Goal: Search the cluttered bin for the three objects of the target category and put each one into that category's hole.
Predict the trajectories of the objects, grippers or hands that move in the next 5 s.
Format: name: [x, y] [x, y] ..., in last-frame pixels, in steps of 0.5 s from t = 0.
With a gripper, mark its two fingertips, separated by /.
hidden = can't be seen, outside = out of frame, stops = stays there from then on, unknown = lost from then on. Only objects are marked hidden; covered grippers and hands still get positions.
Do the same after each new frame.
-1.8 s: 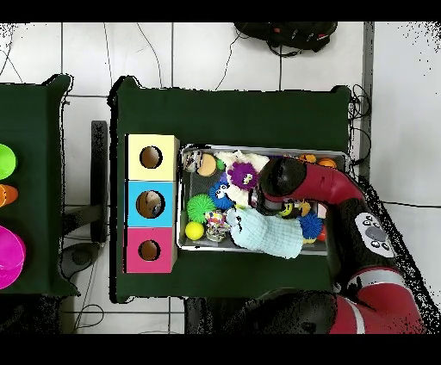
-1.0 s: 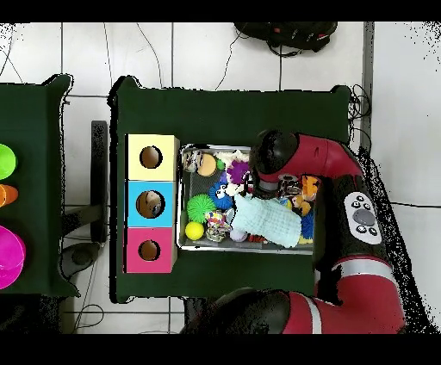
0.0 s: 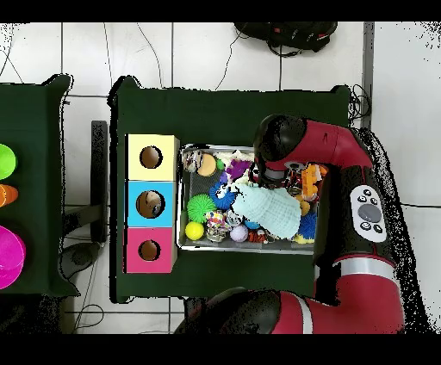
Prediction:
light blue cloth: [267, 210] [257, 209] [237, 207] [223, 207] [225, 205] [231, 202] stops
purple spiky toy: [239, 172] hidden [251, 177] hidden hidden hidden hidden [245, 176] stops
gripper: [268, 188]/[268, 188] [263, 192]/[264, 192] [232, 195]/[232, 195] [207, 194]/[207, 194] [228, 190]/[230, 191] [241, 193]/[252, 201] [240, 194]/[251, 201] [251, 192]/[262, 200] [276, 202]/[288, 212] [283, 198]/[294, 209] [281, 186]/[291, 195]

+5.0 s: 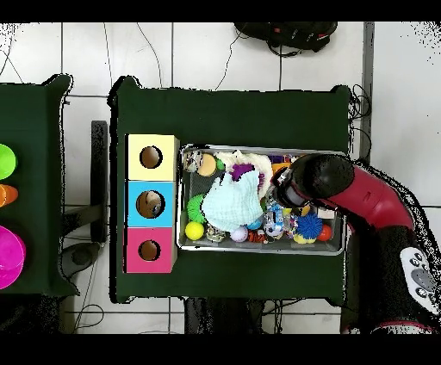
blue and silver wrapper: [276, 216] [276, 216] [275, 218] [271, 226] [270, 236] [269, 238] [269, 238] [269, 238] [269, 240] stops
gripper: [281, 186]/[291, 196] [280, 191]/[290, 200] [278, 194]/[288, 203] [269, 207]/[279, 216] [266, 212]/[276, 219] [274, 217]/[278, 219] [277, 218]/[277, 218] [277, 218]/[277, 218] [269, 212]/[278, 218] stops

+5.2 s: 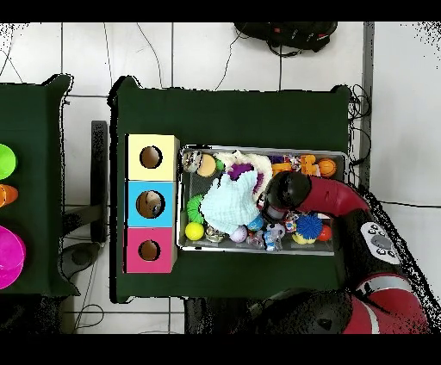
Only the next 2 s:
gripper: [265, 210]/[276, 216] [260, 202]/[272, 205] [256, 211]/[268, 214] stops

